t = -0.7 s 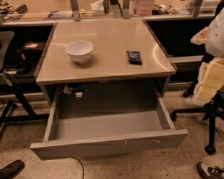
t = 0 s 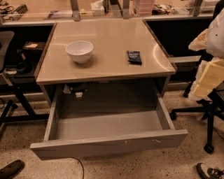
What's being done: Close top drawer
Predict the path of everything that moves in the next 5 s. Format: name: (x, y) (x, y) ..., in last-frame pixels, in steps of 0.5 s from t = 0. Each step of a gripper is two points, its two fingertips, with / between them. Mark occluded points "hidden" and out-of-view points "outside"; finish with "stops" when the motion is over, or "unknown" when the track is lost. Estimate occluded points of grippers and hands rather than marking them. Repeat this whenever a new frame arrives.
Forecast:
robot gripper with yellow fingers: (189, 48)/(191, 97) (188, 59)/(189, 85) (186, 71)/(187, 74) (190, 81)/(191, 84) (199, 109)/(200, 113) (196, 130)/(197, 134) (184, 150)/(185, 153) (169, 165)/(170, 168) (160, 167)/(162, 170) (154, 164)/(156, 168) (147, 158)/(148, 161)

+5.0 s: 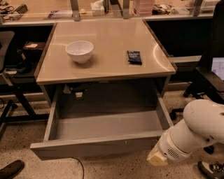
gray top drawer: (108, 119) (108, 117) (108, 115) (107, 107) (106, 103) (106, 101) (105, 96) (105, 93) (105, 91) stops
robot gripper with yellow fingers: (147, 158)/(148, 161) (143, 151)/(144, 154) (139, 144)/(140, 147) (137, 137)/(138, 140) (135, 128)/(136, 131) (133, 119)/(134, 122) (133, 117)/(134, 120) (132, 112)/(133, 114) (130, 106)/(131, 109) (129, 102)/(130, 105) (135, 107)/(136, 109)

